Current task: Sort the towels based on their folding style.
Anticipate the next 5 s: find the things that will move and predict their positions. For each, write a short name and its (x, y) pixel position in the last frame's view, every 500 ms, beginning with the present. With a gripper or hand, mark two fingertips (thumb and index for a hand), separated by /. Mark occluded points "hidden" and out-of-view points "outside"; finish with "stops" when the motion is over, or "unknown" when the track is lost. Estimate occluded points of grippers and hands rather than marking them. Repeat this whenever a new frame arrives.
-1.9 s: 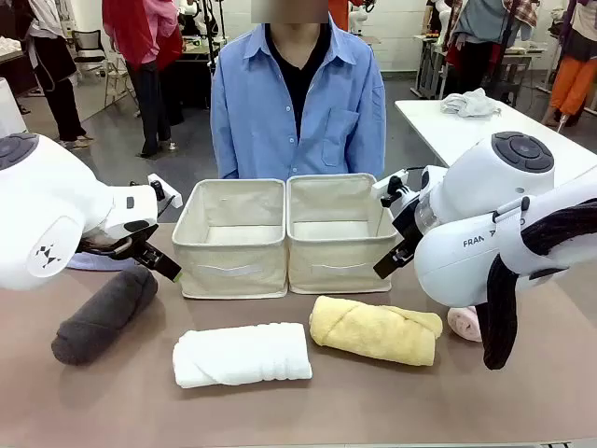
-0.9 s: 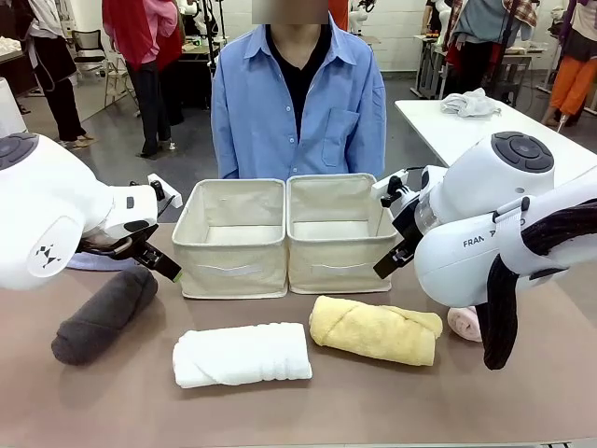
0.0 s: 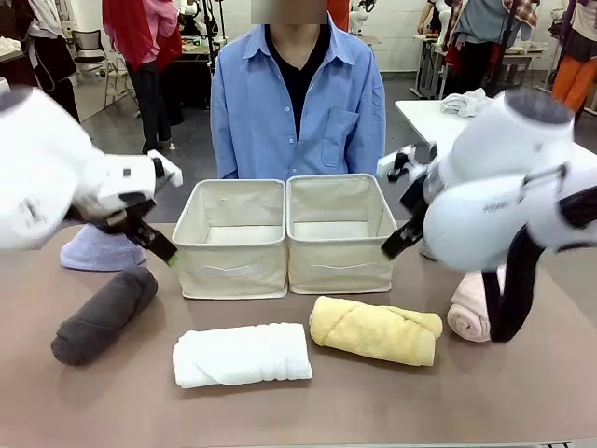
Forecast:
hand on the right: outside outside outside outside outside outside outside (326, 162)/(329, 169) (345, 149)/(343, 161) (366, 274)/(356, 295) (372, 320)/(360, 346)
robot's left gripper: (174, 262)/(144, 241) (125, 177)/(92, 156) (116, 146)/(79, 124) (115, 155)/(87, 137) (28, 124)/(51, 119) outside/(1, 97) outside outside stops
robot's right gripper: (421, 235)/(388, 256) (474, 137)/(433, 165) (482, 100)/(437, 132) (471, 120)/(437, 147) (513, 133)/(520, 141) (557, 103)/(587, 105) stops

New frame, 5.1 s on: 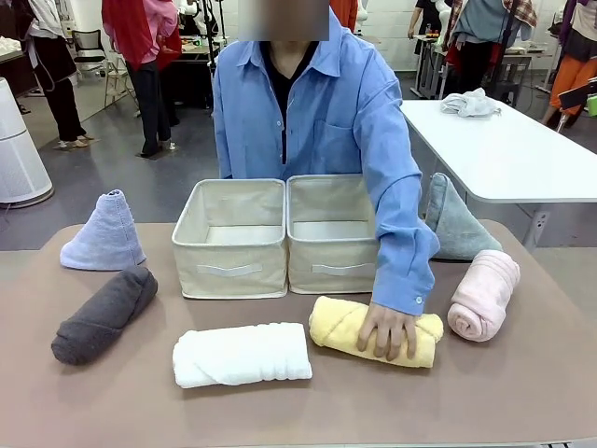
yellow rolled towel: (375, 331) (361, 200) (338, 186) (330, 200) (333, 217) stops
blue triangular folded towel: (104, 237) (104, 237) (104, 237) (104, 237) (104, 237) (104, 237) (104, 237) (101, 234) (96, 230) (91, 226) (77, 195)
hand on the left: outside outside outside (300, 170)/(296, 176) (297, 173)/(301, 180) (298, 172)/(302, 176) (274, 132)/(270, 138) (273, 136)/(268, 142) (278, 150)/(274, 156) (283, 164)/(280, 170) (261, 142)/(259, 149)
hand on the right: (372, 323)/(361, 350) (366, 188)/(353, 207) (342, 176)/(331, 198) (335, 189)/(326, 215) (327, 208)/(322, 230) (320, 196)/(312, 213) outside outside outside outside outside
robot's left gripper: outside outside (5, 121)/(17, 103) (79, 174)/(97, 147) (99, 203)/(117, 177) (101, 215)/(119, 192) (108, 219)/(122, 202) (114, 218)/(114, 217) (112, 220)/(115, 217) (99, 201)/(102, 197) (73, 150)/(77, 144)

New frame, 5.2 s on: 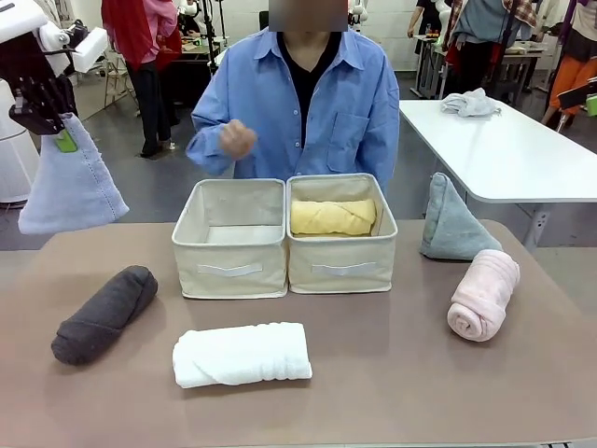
dark gray rolled towel: (104, 315) (104, 315) (103, 313) (188, 247) (308, 173) (333, 220) (335, 228) stops
blue triangular folded towel: (71, 183) hidden hidden hidden (13, 199) (64, 191) (83, 188) (91, 187) (103, 185) (99, 188) (3, 227)
hand on the left: (252, 133)/(250, 141) (157, 254)/(115, 265) (119, 311)/(65, 310) (194, 243)/(169, 249) (307, 155)/(316, 179) (340, 205)/(348, 229) (338, 186)/(344, 203) (310, 120)/(307, 130) (285, 112)/(279, 119) (274, 200)/(262, 212) (259, 306)/(245, 335)
robot's left gripper: (72, 150)/(76, 145) outside outside outside outside (61, 157)/(67, 151) (76, 153)/(80, 147) (78, 155)/(82, 149) (109, 152)/(113, 146) (119, 154)/(123, 149) outside

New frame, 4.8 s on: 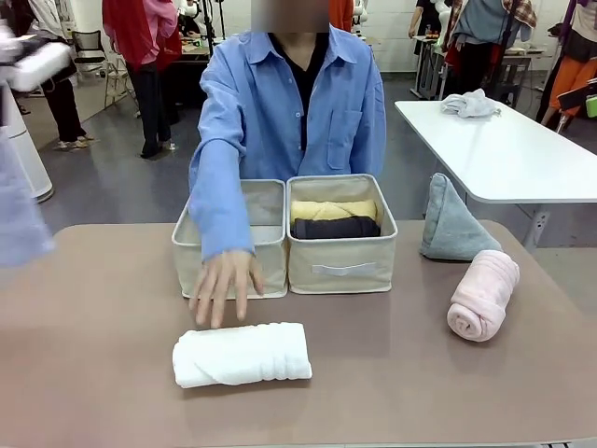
white rolled towel: (242, 355) (242, 351) (272, 237) (321, 190) (345, 206) (348, 222) (339, 240) (337, 248) stops
blue triangular folded towel: (4, 207) (1, 256) (0, 258) (31, 202) (76, 163) (118, 155) (167, 157) (208, 173) (221, 187) (231, 196) (239, 220)
hand on the left: (261, 292)/(242, 318) (257, 327)/(251, 360) (271, 219)/(279, 243) (318, 171)/(329, 188) (344, 187)/(356, 206) (346, 204)/(359, 227) (345, 222)/(351, 240) (372, 231)/(362, 242) (382, 234)/(364, 244) (382, 232)/(367, 244) (365, 237)/(351, 244)
hand on the right: outside outside outside outside outside (335, 171)/(348, 175) (335, 171)/(348, 175) (335, 170)/(347, 175) (336, 171)/(345, 175) (339, 174)/(344, 175) (321, 173)/(335, 175)
robot's left gripper: outside/(1, 165) outside outside outside (118, 118)/(122, 113) (140, 115)/(143, 110) (184, 125)/(188, 120) (219, 142)/(223, 137) (240, 159)/(243, 155) (247, 165)/(250, 161) (253, 195)/(256, 192)

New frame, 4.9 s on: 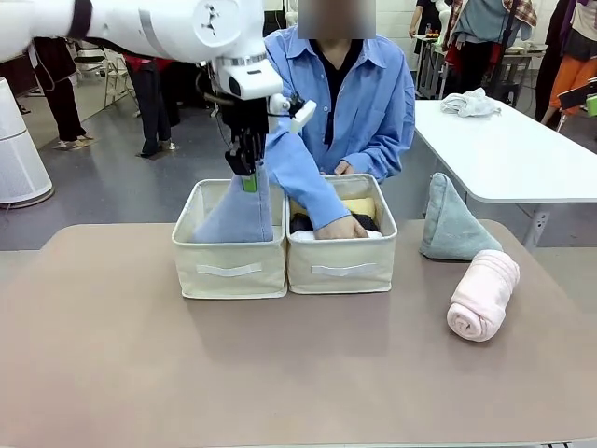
blue triangular folded towel: (238, 217) (242, 233) (242, 236) stops
hand on the left: (368, 236)/(355, 244) (354, 239)/(336, 245) (355, 242)/(340, 247) (355, 242)/(340, 247) (355, 237)/(346, 245) (353, 222)/(348, 230) (323, 151)/(318, 162) (288, 125)/(282, 133) (267, 128)/(263, 133) outside outside
robot's left gripper: (252, 188)/(255, 184) (254, 218)/(257, 214) (253, 224)/(256, 221) (249, 225)/(260, 211) (251, 224)/(261, 212) (249, 219)/(263, 202) (229, 184)/(247, 165) (122, 161)/(145, 135) (115, 169)/(138, 142) (90, 136)/(114, 112) outside/(8, 100)

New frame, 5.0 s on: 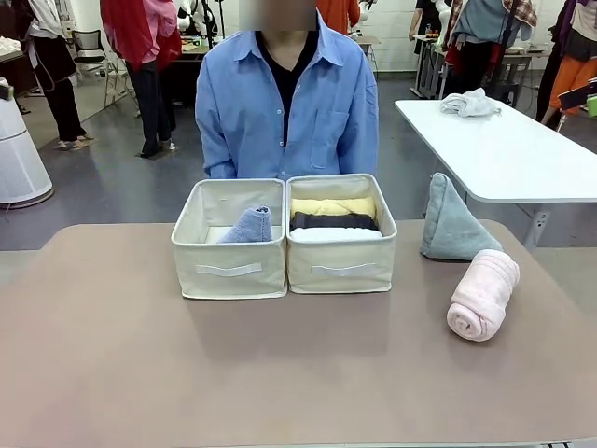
pink rolled towel: (483, 296) (483, 296) (483, 296) (483, 296) (483, 296) (484, 297) (470, 265) (412, 198) (342, 169) (332, 209) (329, 221)
hand on the right: outside outside outside (372, 143)/(377, 154) (444, 226)/(480, 252) (462, 265)/(498, 287) (459, 243)/(493, 269) (413, 172)/(428, 197) (351, 150)/(341, 165) (338, 196)/(328, 211) (325, 204)/(318, 220)
robot's left gripper: outside/(8, 100) outside stops
robot's right gripper: (561, 104)/(588, 106) (561, 104)/(588, 106) (553, 118)/(580, 122) (486, 132)/(503, 142) outside outside outside outside outside (539, 128)/(558, 159) (520, 140)/(537, 170)

